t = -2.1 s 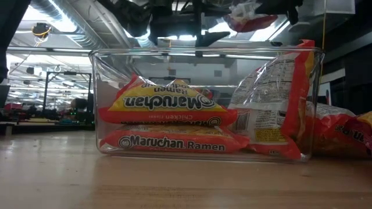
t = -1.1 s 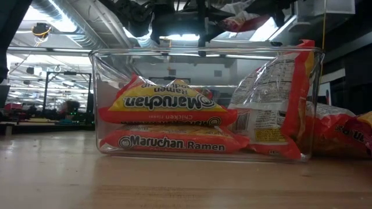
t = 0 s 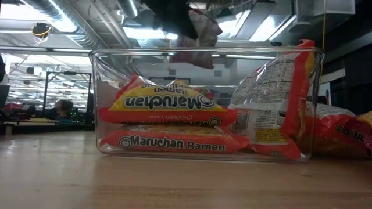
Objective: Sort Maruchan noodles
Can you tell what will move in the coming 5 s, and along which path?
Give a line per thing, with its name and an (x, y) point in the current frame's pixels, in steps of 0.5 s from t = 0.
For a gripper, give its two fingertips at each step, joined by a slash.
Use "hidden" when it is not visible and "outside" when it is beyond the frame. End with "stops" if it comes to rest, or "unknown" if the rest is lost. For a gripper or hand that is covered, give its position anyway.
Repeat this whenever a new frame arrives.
clear plastic bin: (206, 105) (206, 105) (206, 105) (206, 105) (206, 105) (201, 105) (184, 105) stops
red and white ramen packet: (196, 39) (189, 55) (183, 64) (190, 71) (197, 75) (199, 74) (189, 74) (176, 67) (176, 72) (177, 75) (166, 84)
yellow Maruchan chicken packet: (167, 103) (167, 103) (167, 103) (167, 103) (167, 103) (164, 104) (148, 105) stops
orange Maruchan ramen packet: (174, 139) (174, 139) (174, 139) (174, 139) (174, 139) (170, 139) (154, 139) stops
ramen packet with nutrition label: (273, 103) (273, 103) (273, 103) (273, 103) (273, 103) (269, 103) (253, 103) stops
robot's left gripper: (194, 39)/(197, 37) (189, 52)/(192, 53) (183, 60)/(185, 62) (185, 61)/(186, 63) (195, 84)/(195, 89) (196, 78)/(193, 83) (194, 71)/(190, 76) (177, 65)/(171, 70) (178, 67)/(172, 71) (180, 73)/(174, 77) (170, 89)/(163, 93)

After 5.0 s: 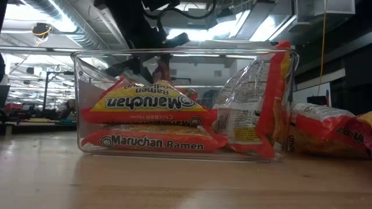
red and white ramen packet: (166, 84) (164, 86) (166, 94) hidden hidden hidden hidden hidden hidden hidden hidden
robot's left gripper: (170, 89)/(163, 93) (171, 89)/(162, 94) (172, 86)/(160, 93) (168, 60)/(160, 68) (163, 0)/(164, 2) (161, 3)/(162, 4) (160, 5)/(161, 5) (159, 16)/(158, 17) stops
robot's right gripper: outside outside outside outside/(294, 7) (316, 91)/(321, 93) (356, 109)/(355, 107) outside outside outside outside/(367, 121) outside/(364, 128)

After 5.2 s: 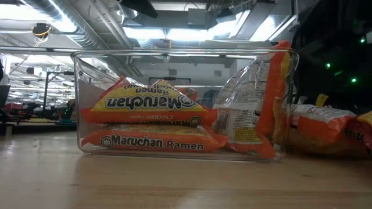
red and yellow ramen packet: hidden hidden hidden (301, 60) (264, 11) hidden hidden hidden hidden hidden (217, 26)
robot's left gripper: (158, 17)/(158, 18) (159, 16)/(158, 17) (162, 12)/(163, 11) outside (218, 8)/outside outside outside outside outside outside (205, 30)/(207, 20)
robot's right gripper: (371, 145)/(363, 128) (357, 133)/(356, 131) (330, 110)/(330, 110) (305, 61)/(305, 61) outside outside outside outside outside outside outside

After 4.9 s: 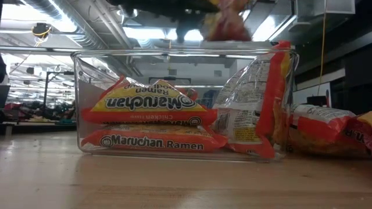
red and yellow ramen packet: (227, 19) (191, 44) (194, 47) (187, 59) (181, 74) (184, 82) (183, 90) (183, 93) hidden hidden hidden
robot's left gripper: (218, 19)/(220, 10) (184, 46)/(186, 37) (195, 48)/(200, 39) (183, 59)/(190, 51) (172, 76)/(181, 68) (177, 82)/(186, 74) (179, 89)/(188, 81) (177, 89)/(191, 76) (177, 60)/(187, 44) (174, 84)/(186, 70) (172, 96)/(185, 83)
robot's right gripper: outside outside outside outside outside outside outside outside outside outside (284, 22)/(282, 27)

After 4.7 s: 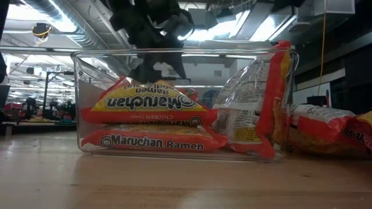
red and white ramen packet: (324, 130) (324, 130) (324, 130) (324, 130) (324, 130) (324, 130) (324, 129) (324, 129) (319, 125) (308, 107) (282, 68)
robot's left gripper: (172, 91)/(184, 78) (178, 80)/(189, 64) (178, 42)/(185, 24) (179, 41)/(185, 23) (179, 40)/(185, 22) (179, 38)/(185, 20) (179, 39)/(185, 21) (179, 40)/(185, 23) (179, 40)/(185, 23) (180, 43)/(186, 28) (195, 35)/(201, 19)
robot's right gripper: outside/(272, 4) (294, 41)/(292, 47) (304, 92)/(301, 102) (313, 115)/(312, 117) (307, 117)/(305, 121) (309, 120)/(298, 132) (323, 132)/(307, 146) (329, 137)/(323, 143) (319, 134)/(319, 135) (304, 80)/(304, 80) (283, 44)/(283, 44)

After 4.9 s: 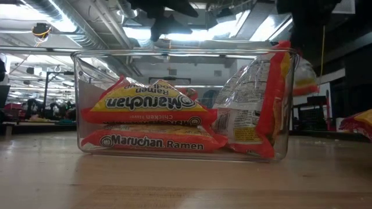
red and white ramen packet: (288, 74) (262, 42) (252, 26) (241, 14) (239, 6) (237, 8) (235, 15) (218, 48) (203, 75) stops
robot's left gripper: (192, 32)/(197, 17) (210, 47)/(217, 28) (213, 42)/(220, 21) (218, 28)/(223, 6) (224, 10)/outside (225, 3)/outside (223, 12)/(225, 4) (222, 14)/(222, 12) outside (197, 23)/(192, 9) (193, 29)/(189, 17)
robot's right gripper: (287, 51)/(287, 51) (272, 16)/(272, 16) (262, 2)/(262, 2) outside outside outside outside outside (264, 9)/(259, 18) (241, 43)/(229, 53) (227, 76)/(215, 78)

